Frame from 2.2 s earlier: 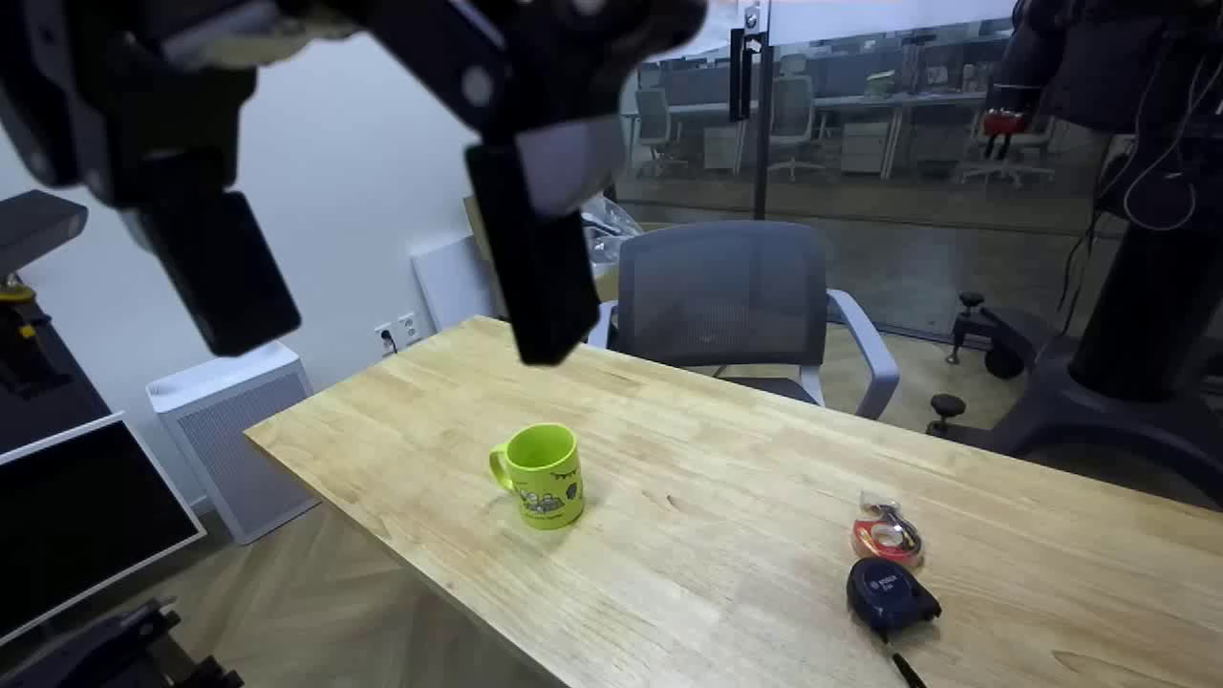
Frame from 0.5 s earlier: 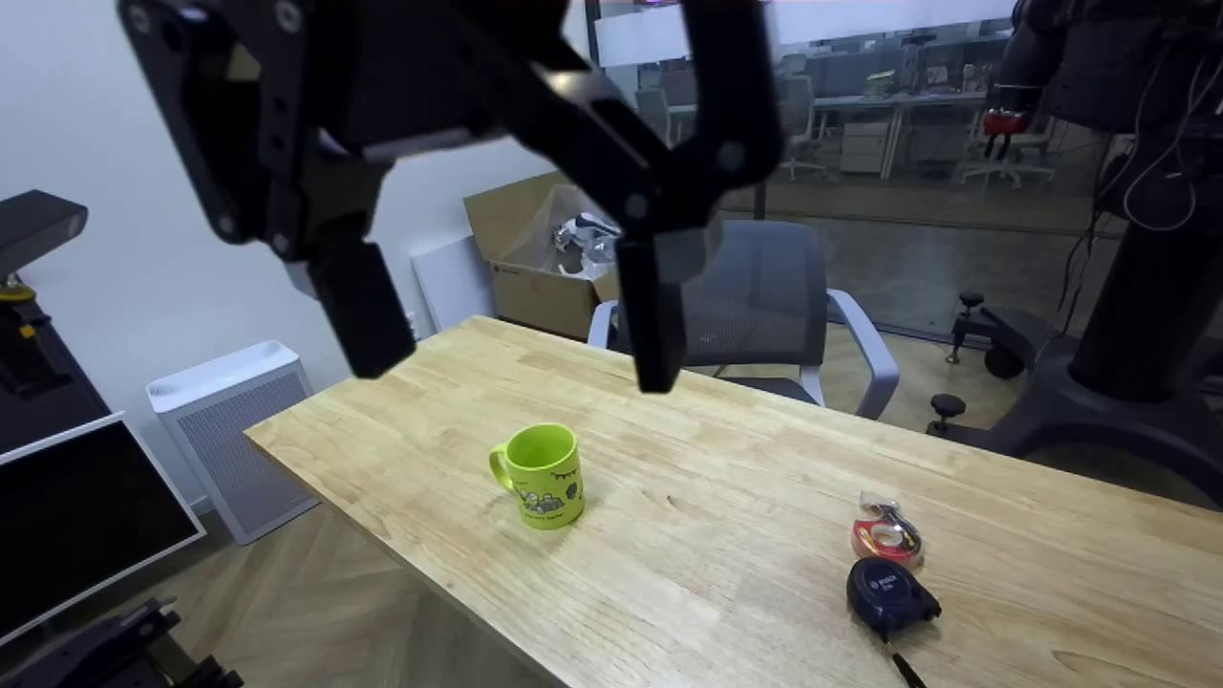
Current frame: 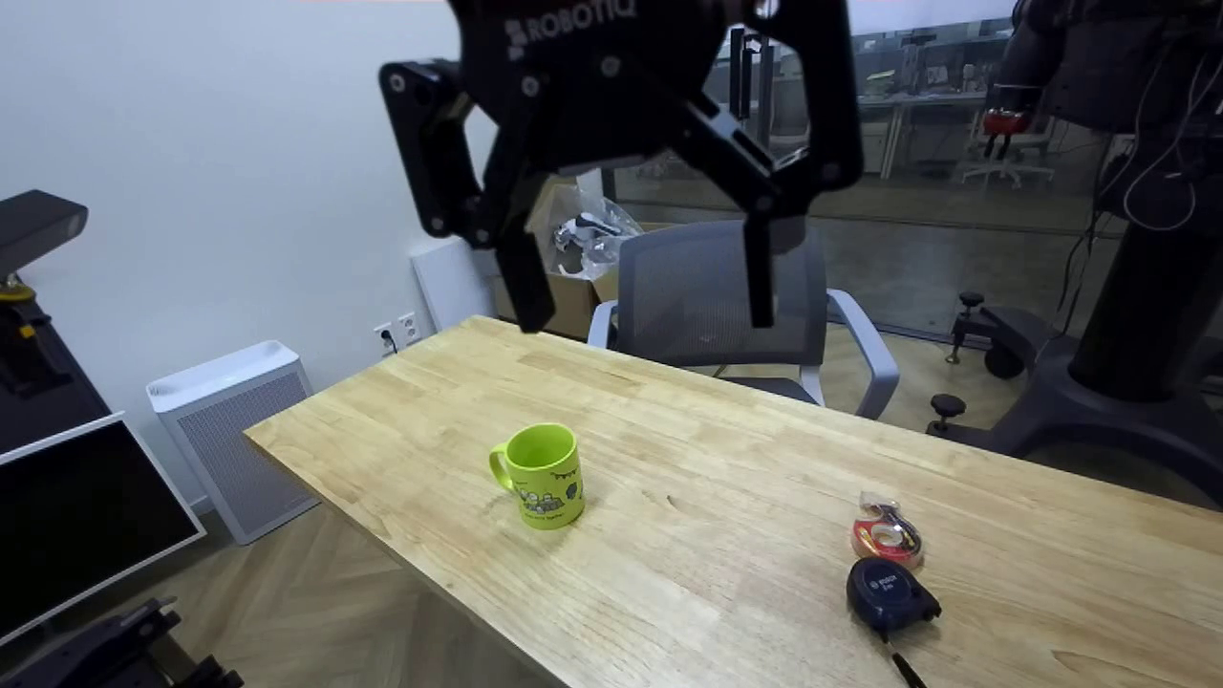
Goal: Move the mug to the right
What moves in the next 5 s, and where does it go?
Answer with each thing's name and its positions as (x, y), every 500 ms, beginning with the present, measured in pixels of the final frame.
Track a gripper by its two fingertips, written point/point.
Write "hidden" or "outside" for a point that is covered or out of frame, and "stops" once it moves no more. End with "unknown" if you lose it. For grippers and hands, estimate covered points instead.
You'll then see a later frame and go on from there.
gripper: (764, 308)/(557, 317) (807, 298)/(640, 303) (740, 302)/(612, 305) (672, 305)/(562, 312) (625, 301)/(524, 310) (592, 288)/(500, 297) (586, 302)/(495, 310) (598, 304)/(510, 314) (592, 328)/(504, 336) (592, 328)/(503, 336) (593, 349)/(505, 355)

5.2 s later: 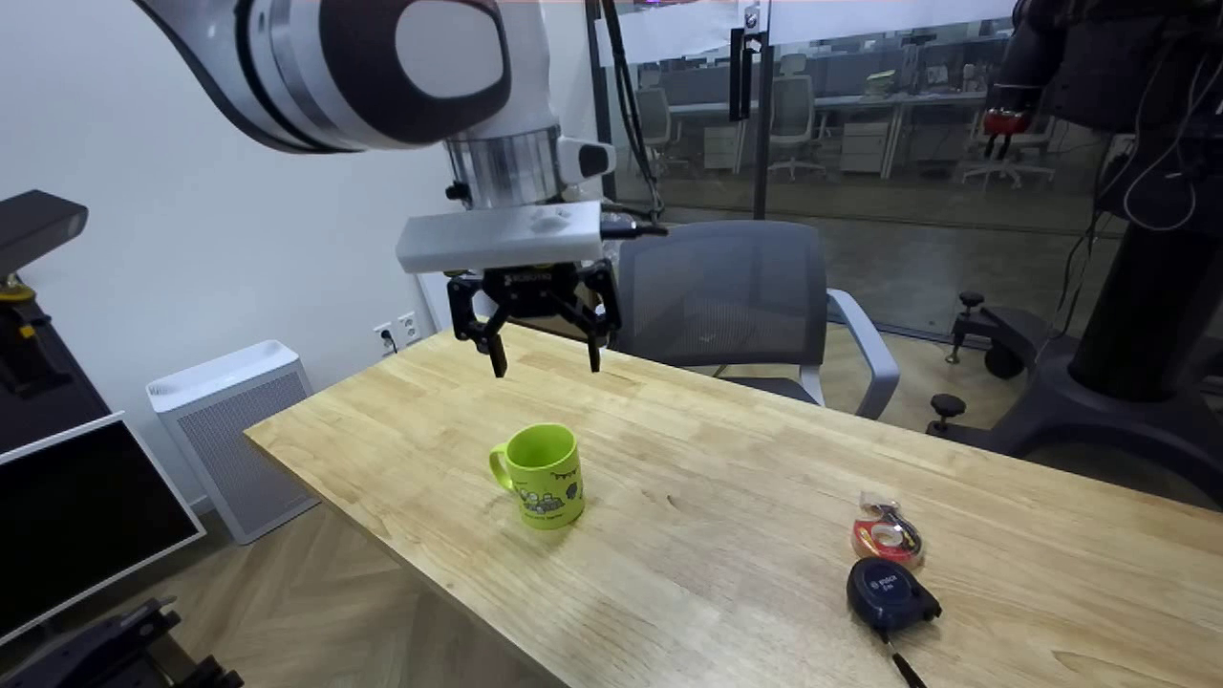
green mug: (541, 474) (541, 474) (541, 474) (541, 474) (541, 474) (541, 474) (542, 481) (551, 489) (564, 478) (576, 448) (624, 462)
gripper: (593, 365)/(507, 371) (596, 388)/(516, 395) (606, 413)/(530, 417) (618, 433)/(545, 437) (623, 438)/(551, 444) (624, 449)/(552, 454) (613, 465)/(570, 468) (594, 472)/(586, 473) (604, 465)/(597, 465) (616, 429)/(609, 430) (633, 429)/(626, 430)

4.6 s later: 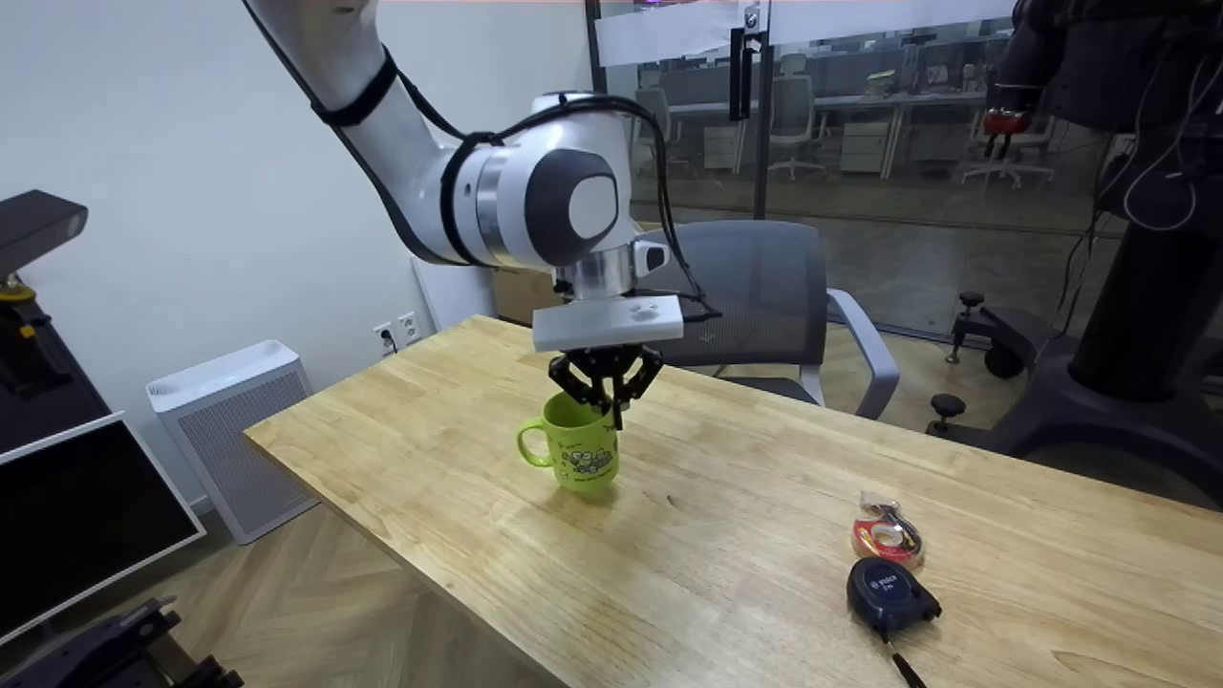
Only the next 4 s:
green mug: (579, 441) (635, 467) (691, 493) (747, 531) (761, 561) (755, 573) (751, 581) stops
gripper: (617, 424)/(610, 425) (644, 434)/(636, 434) (723, 468)/(715, 468) (807, 524)/(797, 523) (819, 558)/(808, 556) (805, 573)/(794, 571) (809, 580)/(784, 576) (841, 574)/(760, 559) (843, 459)/(736, 451)

